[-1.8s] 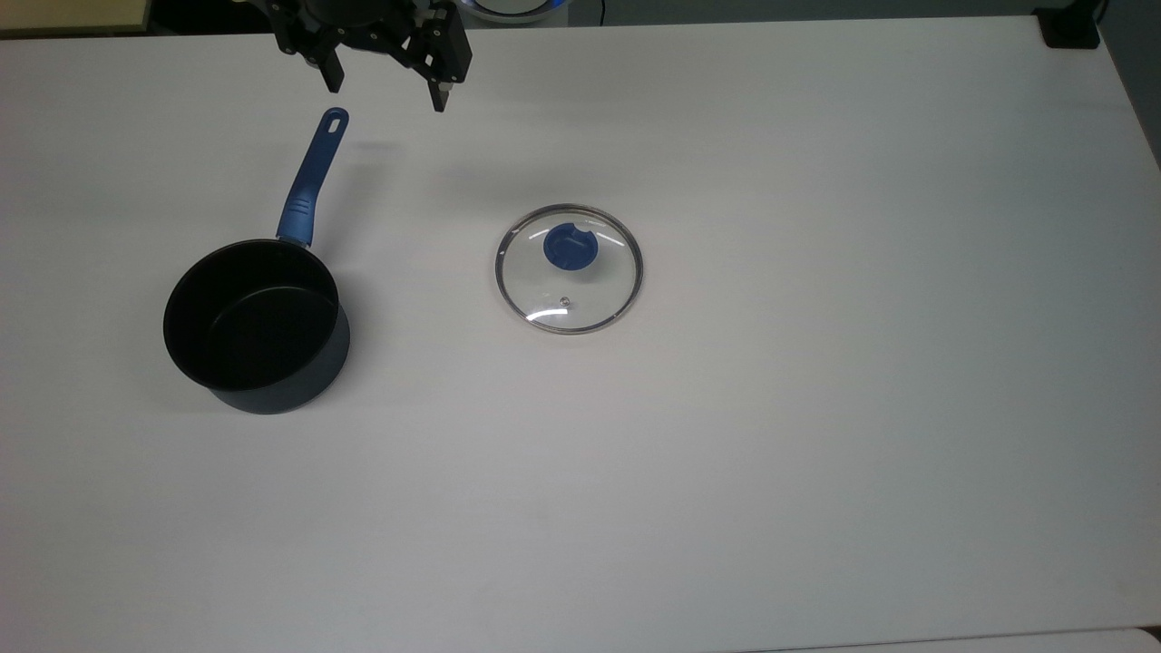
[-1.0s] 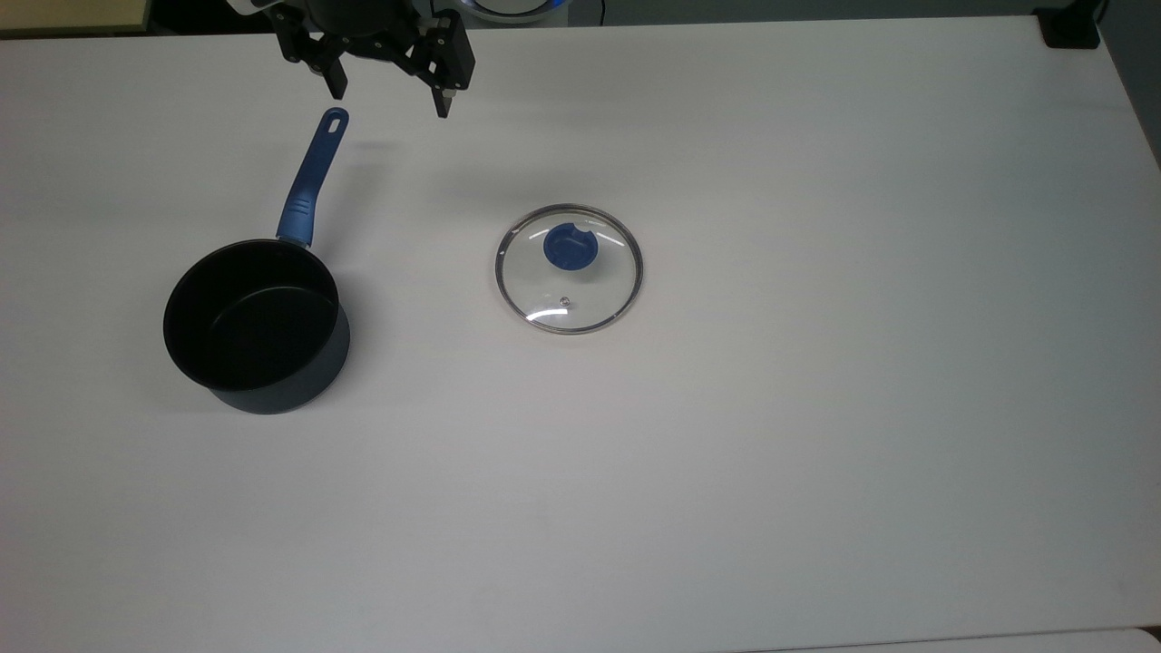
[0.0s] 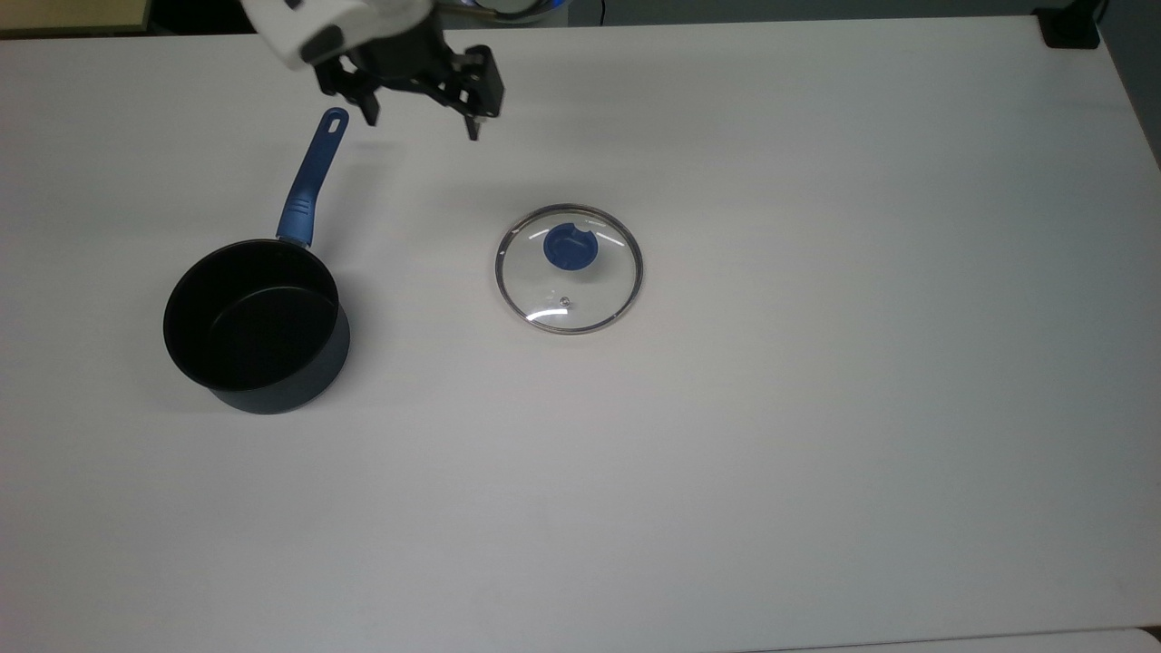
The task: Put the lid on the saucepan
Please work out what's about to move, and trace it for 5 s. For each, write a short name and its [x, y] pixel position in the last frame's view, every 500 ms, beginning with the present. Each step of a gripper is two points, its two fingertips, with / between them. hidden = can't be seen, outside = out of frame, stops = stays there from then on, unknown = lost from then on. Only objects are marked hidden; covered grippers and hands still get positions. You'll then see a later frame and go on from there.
black two-finger gripper: [372, 123]/[473, 140] [435, 169]/[532, 183] [483, 208]/[575, 222] [509, 227]/[597, 244] [519, 243]/[602, 260] [523, 250]/[606, 266] [525, 250]/[608, 265] [531, 251]/[603, 265] [537, 252]/[599, 265] [539, 251]/[599, 265] [534, 240]/[595, 256]

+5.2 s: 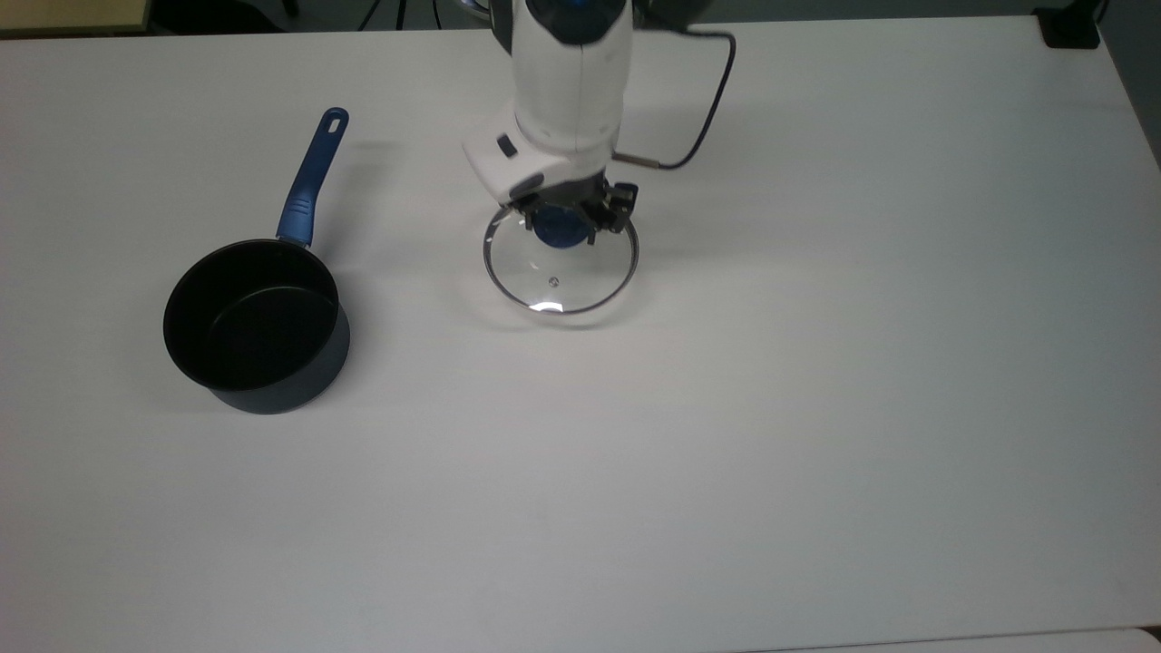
glass lid with blue knob: [561, 249] [519, 208] [459, 191] [375, 215] [302, 245] [281, 254] [234, 286] [224, 316] [230, 316] [252, 316] [256, 316]
black two-finger gripper: [528, 229]/[591, 245] [483, 182]/[550, 201] [419, 157]/[486, 184] [338, 182]/[399, 212] [269, 209]/[323, 245] [251, 216]/[301, 254] [208, 244]/[254, 288] [200, 274]/[245, 317] [203, 274]/[249, 317] [218, 276]/[261, 319] [219, 276]/[263, 319]

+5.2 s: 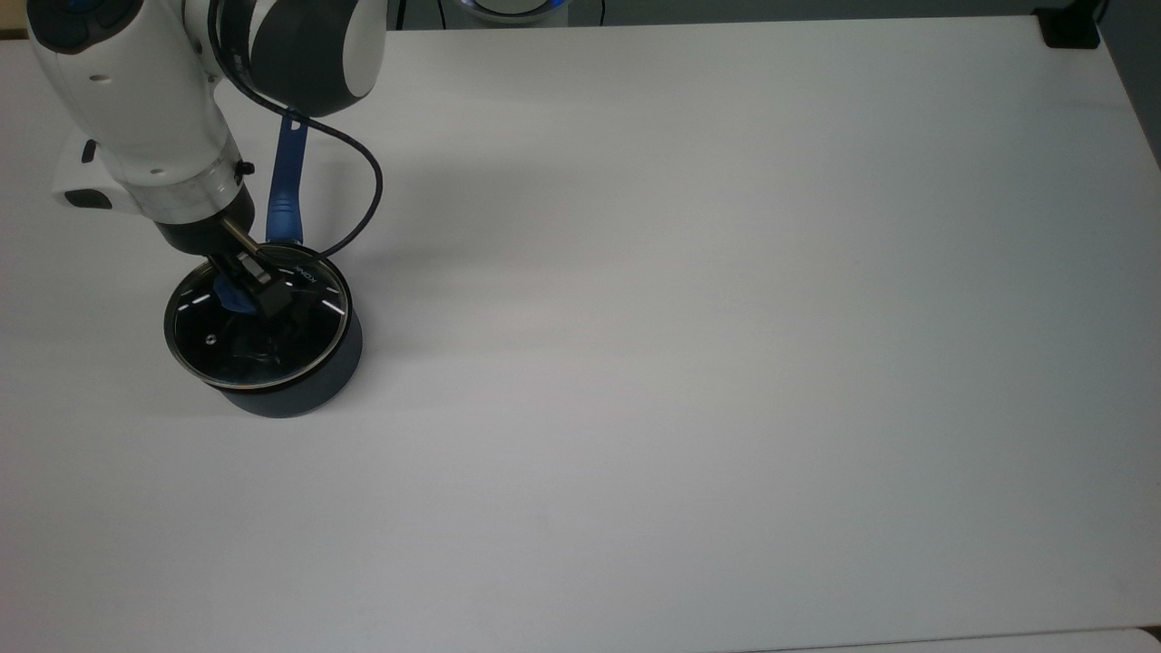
glass lid with blue knob: [258, 316] [255, 303] [249, 293] [252, 295] [258, 296] [261, 296] [261, 296] [261, 296] [261, 298] [262, 303] [267, 307]
black two-finger gripper: [220, 276]/[263, 319] [216, 263]/[259, 307] [209, 254]/[251, 298] [213, 256]/[254, 299] [220, 260]/[260, 303] [223, 262]/[263, 306] [223, 263]/[263, 307] [223, 263]/[262, 307] [222, 265]/[260, 309] [225, 271]/[261, 314] [232, 276]/[270, 320]

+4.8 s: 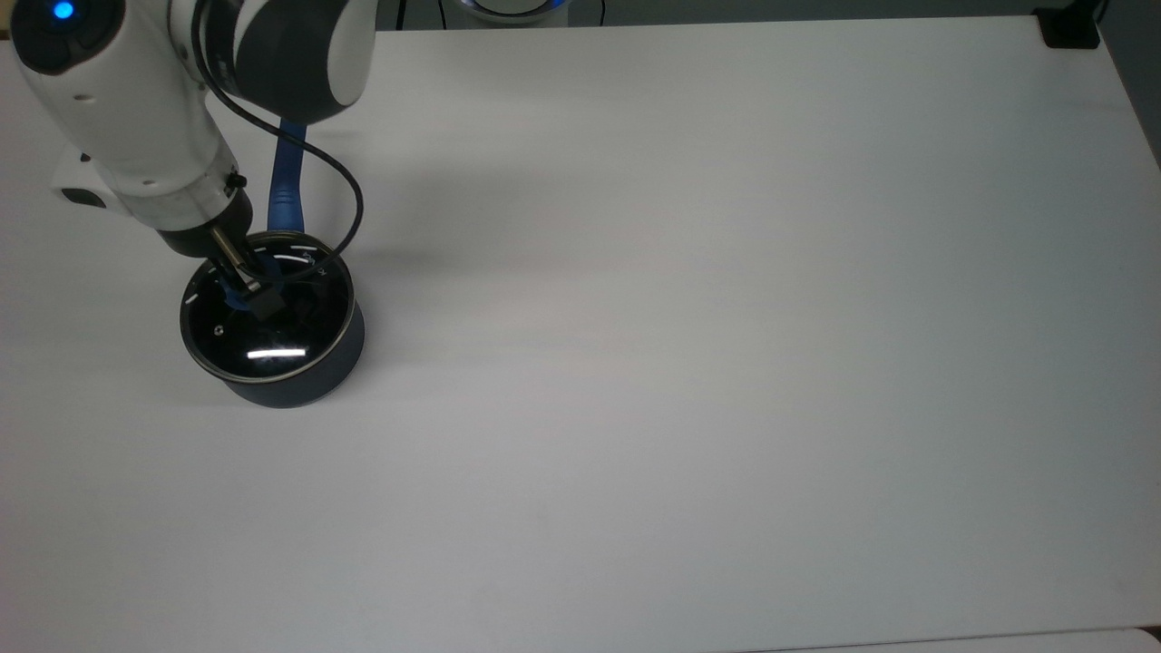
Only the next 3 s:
black two-finger gripper: [232, 276]/[269, 319] [232, 276]/[271, 322] [224, 265]/[279, 332] [228, 184]/[312, 233] [296, 129]/[395, 162] [335, 72]/[439, 92] [334, 56]/[439, 73]

